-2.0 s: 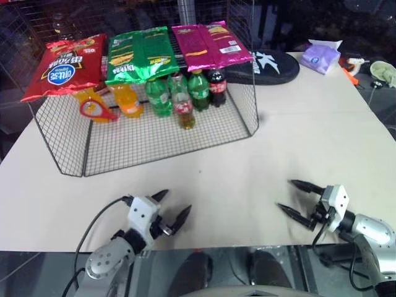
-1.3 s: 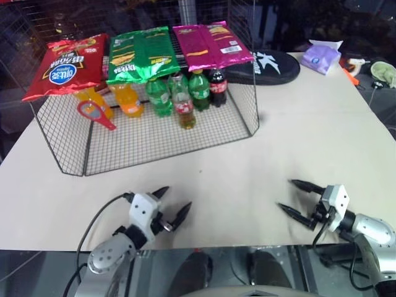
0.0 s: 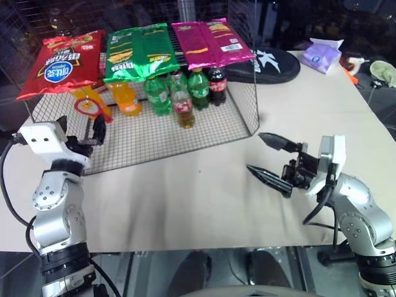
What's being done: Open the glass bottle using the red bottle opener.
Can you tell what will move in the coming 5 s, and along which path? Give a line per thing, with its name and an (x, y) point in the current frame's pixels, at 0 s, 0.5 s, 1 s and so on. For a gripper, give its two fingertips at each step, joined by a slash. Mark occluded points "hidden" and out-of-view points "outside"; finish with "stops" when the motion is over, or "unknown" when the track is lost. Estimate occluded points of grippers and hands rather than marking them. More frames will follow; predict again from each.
red bottle opener: (92, 110) (93, 108) (94, 110) (95, 110) (131, 127) (175, 138) (210, 146) (244, 137) (276, 129) (273, 130) (271, 131)
glass bottle: (183, 104) (181, 103) (180, 103) (181, 103) (181, 103) (180, 102) (179, 101) (178, 101) stops
left gripper: (65, 116)/(101, 114) (68, 107)/(99, 107) (86, 110)/(97, 106) (93, 110)/(98, 105) (128, 126)/(132, 123) (174, 137)/(178, 134) (212, 146)/(217, 144) (187, 131)/(198, 134) (159, 114)/(178, 121) (164, 111)/(183, 114) (168, 108)/(188, 106)
right gripper: (259, 134)/(246, 165) (259, 134)/(245, 163) (259, 132)/(244, 161) (257, 134)/(243, 163) (254, 137)/(239, 164) (231, 148)/(222, 164) (212, 159)/(209, 164) (244, 150)/(240, 153) (274, 140)/(270, 142) (272, 141)/(267, 143) (269, 142)/(264, 144)

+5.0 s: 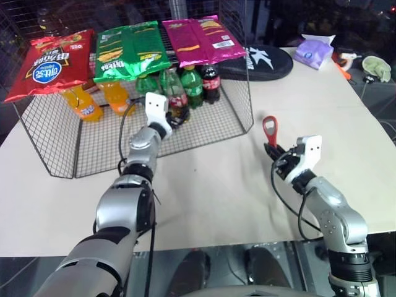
red bottle opener: (271, 131) (271, 130) (271, 131) (270, 130) (269, 125) (268, 121) (267, 121) (266, 122) (264, 123) (241, 125) (219, 127)
glass bottle: (176, 99) (178, 99) (180, 100) (188, 117) (197, 136) (200, 153) stops
metal bottle cap: (170, 69) (171, 69) (172, 70) (179, 86) (189, 108) (196, 129) stops
left gripper: (168, 108)/(188, 106) (169, 106)/(190, 105) (170, 104)/(193, 106) (179, 116)/(201, 126) (187, 135)/(210, 148) (191, 149)/(213, 163) (193, 139)/(216, 155) (196, 129)/(219, 148) (195, 123)/(220, 143) (195, 126)/(216, 140) (194, 128)/(212, 136)
right gripper: (269, 142)/(264, 144) (270, 142)/(265, 143) (269, 142)/(264, 144) (270, 141)/(265, 142) (270, 137)/(264, 138) (269, 132)/(263, 134) (268, 132)/(262, 134) (267, 132)/(261, 134) (265, 133)/(259, 134) (246, 129)/(242, 134) (226, 124)/(225, 134)

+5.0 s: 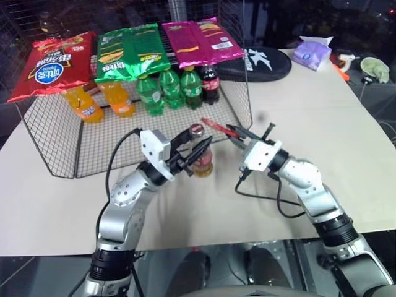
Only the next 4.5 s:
red bottle opener: (219, 127) (208, 130) (206, 131) (204, 131) (204, 129) (209, 120) (227, 100) (238, 109) (248, 146) (254, 168)
metal bottle cap: (197, 129) (197, 129) (195, 130) (195, 130) (197, 129) (200, 142) (201, 200) (197, 200) (200, 199) (202, 198)
left gripper: (194, 128)/(212, 136) (194, 128)/(212, 137) (192, 129)/(210, 137) (191, 130)/(209, 138) (193, 130)/(211, 137) (196, 129)/(215, 136) (195, 128)/(216, 138) (190, 138)/(218, 154) (183, 155)/(206, 174) (171, 166)/(194, 186)
right gripper: (226, 124)/(225, 134) (218, 123)/(218, 134) (213, 126)/(213, 137) (211, 125)/(212, 137) (213, 118)/(216, 129) (218, 107)/(221, 118) (236, 94)/(235, 105) (246, 106)/(242, 116) (260, 136)/(248, 150) (275, 158)/(260, 175)

